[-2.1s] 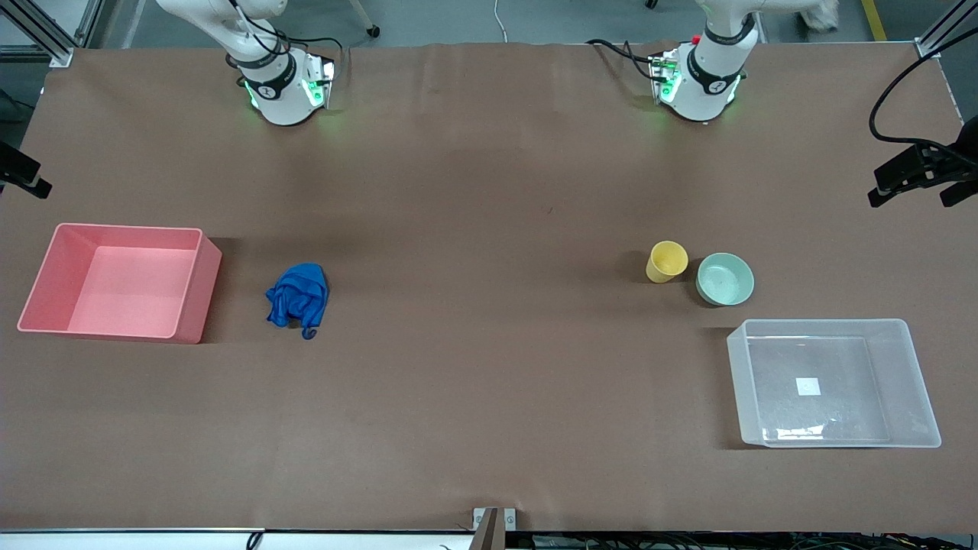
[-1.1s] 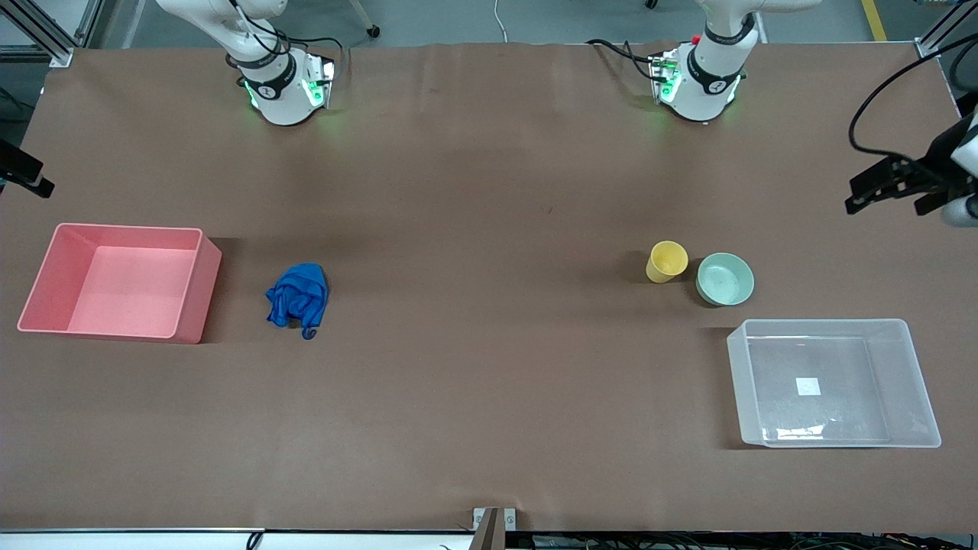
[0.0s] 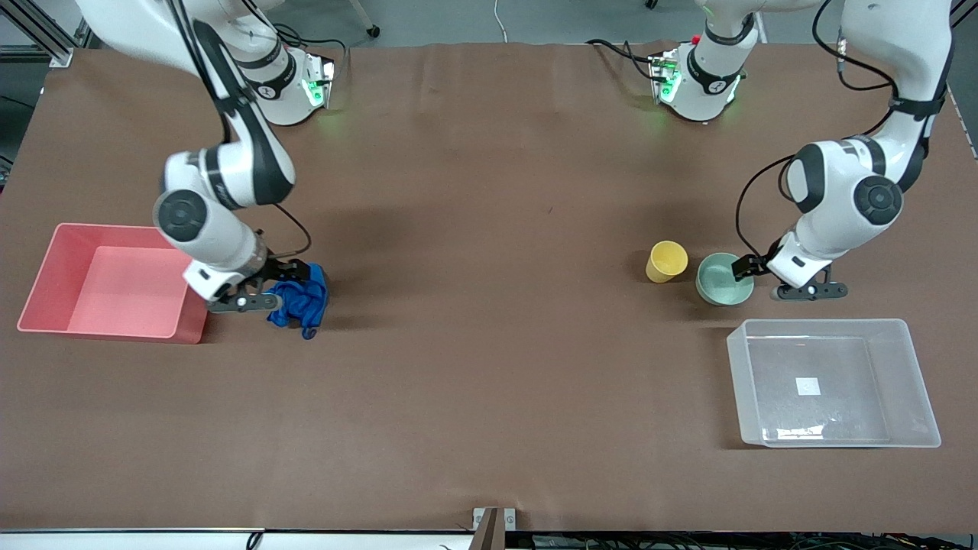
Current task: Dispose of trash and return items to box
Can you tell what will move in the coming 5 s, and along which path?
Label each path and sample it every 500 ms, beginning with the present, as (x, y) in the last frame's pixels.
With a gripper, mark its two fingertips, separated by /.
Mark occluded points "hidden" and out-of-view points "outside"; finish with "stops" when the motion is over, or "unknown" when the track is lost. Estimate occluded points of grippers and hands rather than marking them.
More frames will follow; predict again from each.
blue cloth: (298, 298) (298, 298) (298, 298) (285, 297) (180, 286) (105, 281) (151, 285) stops
mint green bowl: (724, 280) (724, 280) (726, 279) (733, 278) (768, 297) (805, 346) (810, 379) (802, 383) stops
robot's left gripper: (737, 279)/(777, 277) (726, 281)/(763, 279) (736, 285)/(750, 284) (751, 280)/(753, 280) (789, 296)/(791, 296) (833, 361)/(835, 361) (826, 382)/(827, 382) (820, 384)/(833, 383) (838, 373)/(886, 372) (756, 282)/(802, 287) (681, 263)/(722, 272)
robot's right gripper: (258, 284)/(301, 281) (274, 297)/(314, 298) (280, 301)/(311, 302) (285, 299)/(291, 299) (146, 286)/(154, 286) (87, 286)/(94, 286) (134, 287)/(152, 285) (94, 291)/(142, 289) (61, 251)/(118, 259) outside/(50, 193) outside/(54, 197)

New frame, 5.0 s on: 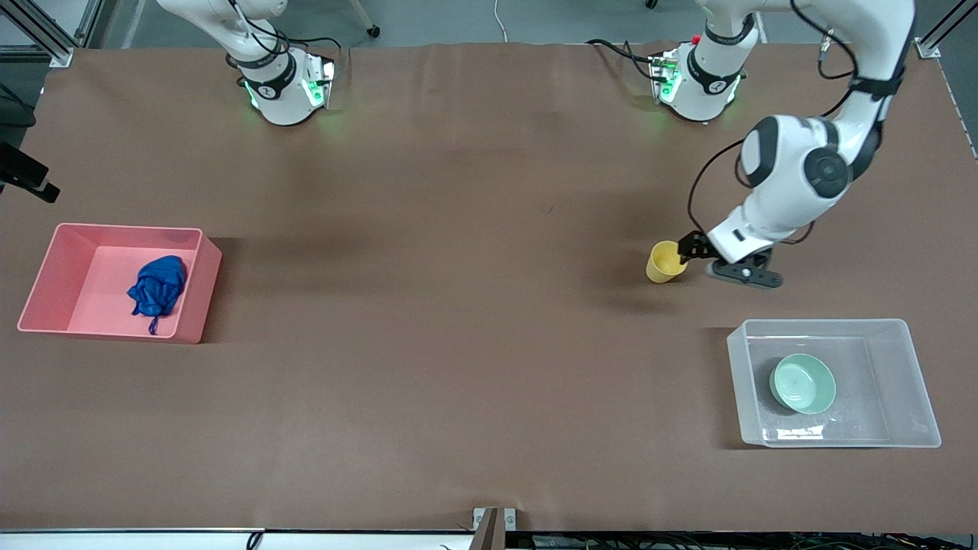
yellow cup: (666, 261) (666, 261) (681, 265) (719, 276) (794, 341) (811, 365) (811, 372) stops
robot's left gripper: (683, 263)/(723, 272) (663, 269)/(687, 275) (675, 266)/(677, 267) (725, 283)/(727, 284) (817, 352)/(818, 352) (823, 378)/(825, 378) (825, 385)/(857, 387) (865, 358)/(921, 360) (848, 270)/(905, 272) (882, 234)/(950, 236) (877, 213)/(944, 212)

